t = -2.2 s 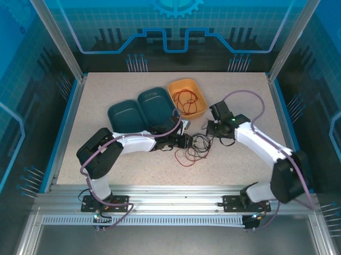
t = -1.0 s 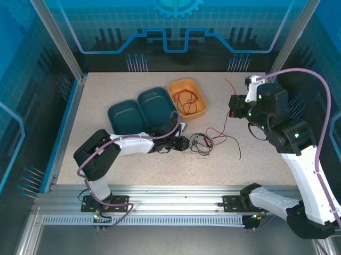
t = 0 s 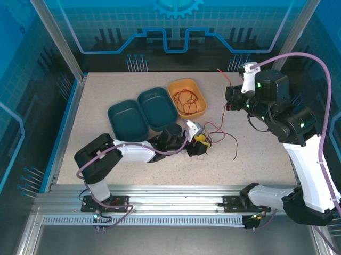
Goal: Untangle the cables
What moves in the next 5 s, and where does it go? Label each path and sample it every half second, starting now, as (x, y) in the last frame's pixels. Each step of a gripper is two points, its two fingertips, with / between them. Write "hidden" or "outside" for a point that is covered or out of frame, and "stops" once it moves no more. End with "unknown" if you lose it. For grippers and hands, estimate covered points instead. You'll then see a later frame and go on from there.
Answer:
red cable: (220, 117) (225, 116) (239, 108) (232, 101) (225, 95) (210, 89) (192, 83) (191, 90) (190, 96) (190, 99) (189, 99)
black cable: (200, 141) (200, 144) (199, 149) (198, 148) stops
black cable: (220, 141) (220, 141) (216, 138) (213, 140) (211, 142) stops
black cable: (200, 143) (201, 146) (200, 150) (198, 150) (196, 149) stops
robot's left gripper: (205, 139)/(210, 145) (214, 135)/(215, 136) (206, 139)/(206, 139) (196, 139)/(198, 139) (191, 129)/(204, 137) (165, 117)/(182, 125) (147, 115)/(167, 120) (144, 116)/(164, 119) (148, 119)/(167, 122) (149, 121)/(167, 124) (153, 122)/(171, 125)
robot's right gripper: (227, 89)/(228, 89) (232, 89)/(232, 89) (264, 70)/(265, 70) (263, 59)/(263, 59) (235, 57)/(236, 57) (212, 48)/(212, 48) (199, 44)/(199, 44) (195, 56)/(196, 56) (193, 70)/(194, 70) (194, 69)/(194, 69) (190, 69)/(190, 69)

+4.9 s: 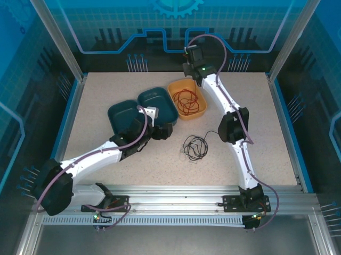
robot's left gripper: (151, 122)/(169, 125) (162, 119)/(178, 122) (169, 116)/(183, 116) (179, 106)/(185, 105) (186, 102)/(189, 100) (181, 106)/(186, 104) (168, 94)/(182, 91) (161, 104)/(176, 102) (159, 109)/(174, 108) (170, 132)/(185, 136) (177, 139)/(186, 141)
robot's right gripper: (191, 66)/(192, 66) (185, 74)/(186, 74) (189, 76)/(189, 76) (193, 79)/(193, 79) (198, 72)/(198, 72) (196, 79)/(197, 79) (186, 84)/(186, 84) (182, 92)/(189, 90) (188, 85)/(198, 83) (205, 135)/(217, 136) (206, 148)/(213, 150)

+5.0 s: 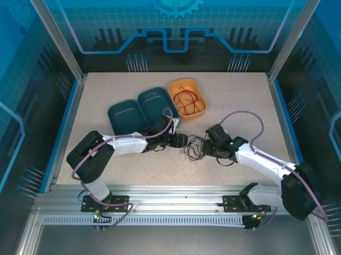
black cable: (196, 147) (196, 147) (195, 142) (194, 138) (197, 137) (200, 137) (202, 134) (201, 129) (199, 131) (198, 130) (197, 122)
robot's left gripper: (177, 139)/(186, 140) (182, 140)/(189, 141) (186, 141)/(186, 141) (186, 131)/(186, 131) (192, 130)/(192, 130) (195, 133)/(196, 133) (196, 130)/(196, 130) (192, 123)/(192, 123) (192, 125)/(192, 125) (191, 125)/(191, 125) (178, 110)/(178, 110)
robot's right gripper: (206, 148)/(213, 150) (202, 150)/(208, 152) (205, 150)/(208, 151) (213, 149)/(216, 150) (213, 143)/(222, 146) (217, 140)/(223, 141) (216, 142)/(224, 142) (210, 140)/(217, 137) (207, 140)/(214, 136) (208, 138)/(210, 136) (211, 137)/(212, 137)

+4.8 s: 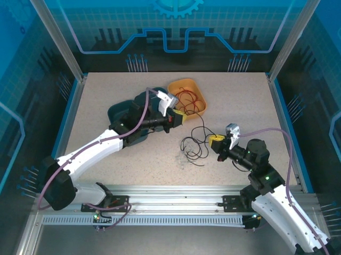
black cable: (199, 125) (194, 118) (180, 114) (152, 93) (156, 89) (158, 91) (160, 100) (161, 109) stops
robot's left gripper: (186, 116)/(186, 116) (166, 105)/(166, 105) (147, 98)/(147, 98) (143, 85)/(143, 85) (147, 79)/(147, 79) (150, 83)/(150, 83) (151, 90)/(152, 90) (149, 104)/(156, 105) (152, 103)/(160, 104) (155, 100)/(155, 100) (152, 106)/(153, 106)
robot's right gripper: (210, 137)/(210, 137) (212, 138)/(213, 137) (207, 139)/(208, 139) (184, 128)/(193, 124) (194, 128)/(214, 126) (204, 128)/(224, 129) (209, 126)/(229, 130) (215, 133)/(232, 136) (214, 137)/(228, 139) (213, 138)/(227, 140) (209, 139)/(221, 140)

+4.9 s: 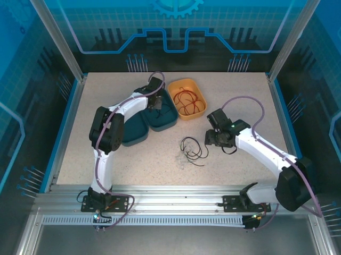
black cable: (207, 147) (207, 147) (207, 147) (207, 147) (207, 147) (207, 147) (207, 143) (205, 132) (200, 120) (198, 115) (198, 117)
robot's left gripper: (152, 104)/(152, 104) (153, 108)/(158, 108) (146, 97)/(159, 98) (141, 97)/(160, 98) (137, 96)/(157, 96) (138, 96)/(157, 96) (139, 97)/(158, 97) (148, 103)/(165, 104) (155, 100)/(170, 103) (179, 108)/(186, 119) (197, 117)/(201, 126)
robot's right gripper: (210, 140)/(223, 141) (207, 138)/(219, 139) (208, 138)/(218, 139) (209, 141)/(216, 141) (204, 143)/(210, 143) (203, 141)/(204, 141) (205, 131)/(205, 131) (208, 116)/(208, 116) (202, 104)/(202, 104) (200, 104)/(200, 104) (202, 106)/(202, 106)

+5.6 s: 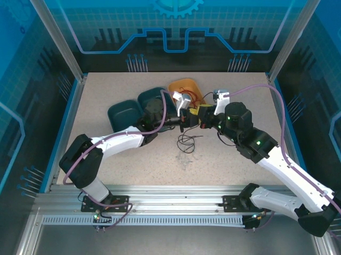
black cable: (198, 117) (186, 112) (168, 106) (163, 106) (158, 107) (157, 108) (158, 110) stops
robot's left gripper: (204, 115)/(204, 116) (191, 104)/(191, 104) (167, 99)/(167, 100) (161, 100)/(161, 100) (157, 101)/(157, 101) (153, 103)/(153, 103) (158, 101)/(158, 101) (155, 105)/(161, 105) (149, 97)/(162, 96) (148, 98)/(165, 97) (146, 113)/(163, 114)
robot's right gripper: (199, 107)/(200, 107) (200, 110)/(212, 108) (201, 114)/(221, 112) (201, 114)/(221, 113) (201, 115)/(221, 114) (200, 115)/(220, 115) (199, 116)/(219, 115) (200, 117)/(220, 116) (201, 117)/(221, 117) (203, 122)/(222, 122) (191, 142)/(202, 140)

